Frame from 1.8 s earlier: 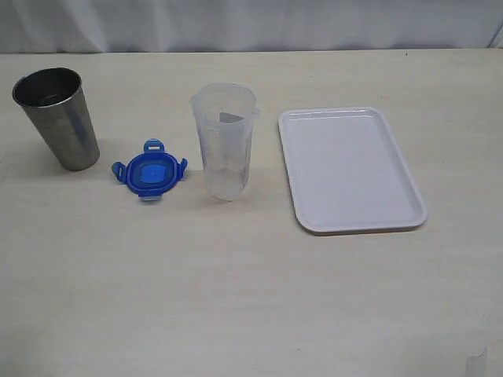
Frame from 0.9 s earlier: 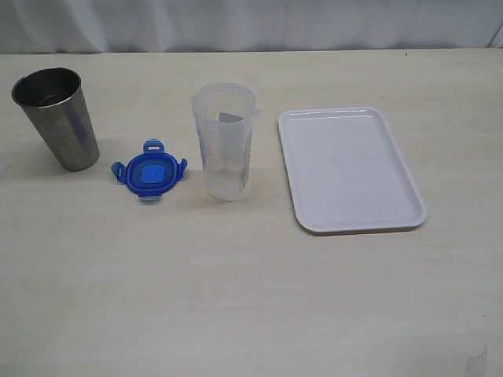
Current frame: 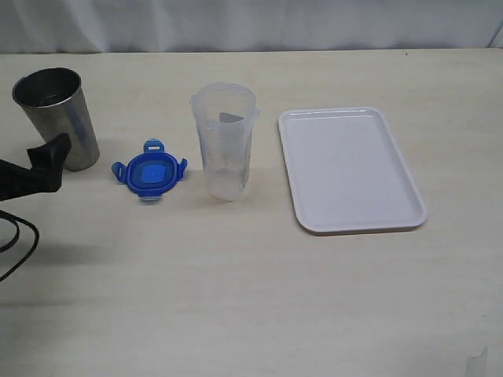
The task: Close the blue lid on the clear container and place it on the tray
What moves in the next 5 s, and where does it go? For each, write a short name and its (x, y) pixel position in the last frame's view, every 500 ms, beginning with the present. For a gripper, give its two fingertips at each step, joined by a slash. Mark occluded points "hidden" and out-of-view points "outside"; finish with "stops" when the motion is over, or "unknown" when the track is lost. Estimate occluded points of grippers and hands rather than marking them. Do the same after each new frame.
stainless steel cup: (58, 118) (58, 118) (58, 118) (58, 118) (59, 118) (62, 117) (65, 117) (67, 117) (59, 79) (103, 40) (159, 32)
robot's left gripper: outside/(66, 140) (22, 122)/(87, 131) (30, 107)/(93, 117) (35, 101)/(96, 109) (35, 94)/(96, 102) (35, 94)/(96, 102) (47, 95)/(93, 102) (58, 98)/(102, 107) (49, 68)/(96, 80) (102, 11)/(151, 29) outside/(201, 18)

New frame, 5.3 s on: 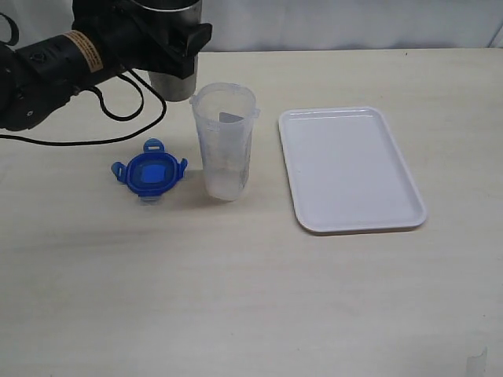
stainless steel cup: (169, 38) (177, 44) (185, 46) (186, 45) stops
robot's left gripper: (165, 7)/(210, 29) (172, 12)/(216, 36) (185, 16)/(224, 54) (188, 10)/(223, 57) (189, 8)/(221, 59) (191, 5)/(219, 61) (192, 4)/(218, 63) (194, 3)/(216, 63) (194, 6)/(211, 68) stops

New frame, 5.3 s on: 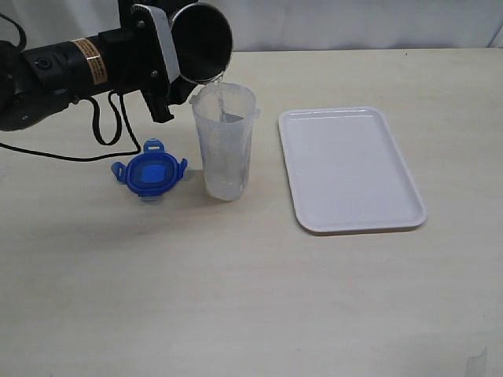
stainless steel cup: (184, 42) (181, 46) (123, 36) (56, 42) (66, 53) (71, 63) (71, 68) stops
robot's left gripper: (196, 5)/(208, 68) (183, 18)/(210, 72) (111, 12)/(160, 27) (41, 25)/(89, 26) (51, 33)/(95, 39) (59, 49)/(100, 54) (58, 49)/(100, 54) (53, 69)/(101, 74) (49, 80)/(103, 85) (37, 83)/(94, 90) (9, 77)/(75, 83)

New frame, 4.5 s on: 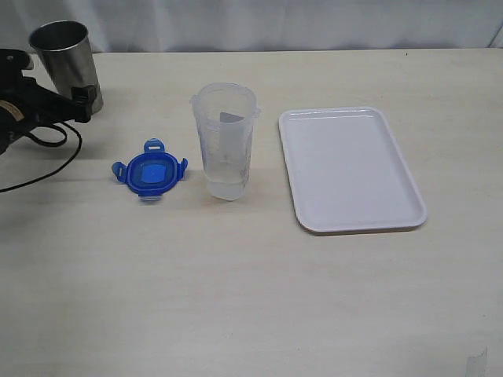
robot's left gripper: (37, 83)/(94, 90) (9, 77)/(75, 83) outside/(15, 73) outside/(67, 105) (36, 158)/(100, 152) (82, 165)/(140, 166) (96, 162)/(129, 162) (97, 171)/(129, 171) (103, 171)/(135, 169) (116, 174)/(136, 173) (117, 174)/(135, 172)

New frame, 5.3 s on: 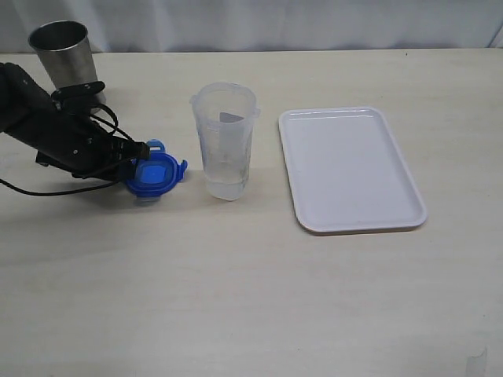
blue lid with tabs: (152, 172) (153, 174) (154, 176) (156, 178) (145, 157) (149, 108) (160, 58) (191, 41) (218, 40) (228, 42) (223, 44)
robot's left gripper: (118, 173)/(136, 172) (117, 172)/(139, 172) (117, 173)/(139, 173) (127, 174)/(129, 174) (124, 166)/(126, 166) (118, 88)/(120, 88) (130, 45)/(132, 46) outside (176, 12)/(177, 14) (212, 12)/(212, 14) (219, 17)/(220, 20)

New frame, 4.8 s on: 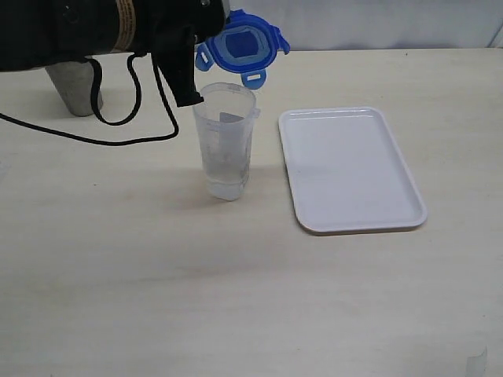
blue lid with tabs: (241, 45) (204, 42) (201, 37) (213, 49) (209, 47) (211, 48) (220, 51) (230, 55) (233, 54) (233, 51) (232, 50)
robot's left gripper: (223, 16)/(224, 19) (174, 15)/(175, 17) (195, 11)/(196, 14) (200, 22)/(201, 24) (207, 23)/(207, 26) (192, 14)/(192, 16) (215, 19)/(215, 22) (221, 24)/(221, 27) (231, 24)/(231, 26) (228, 25)/(228, 27) (229, 31)/(229, 34)

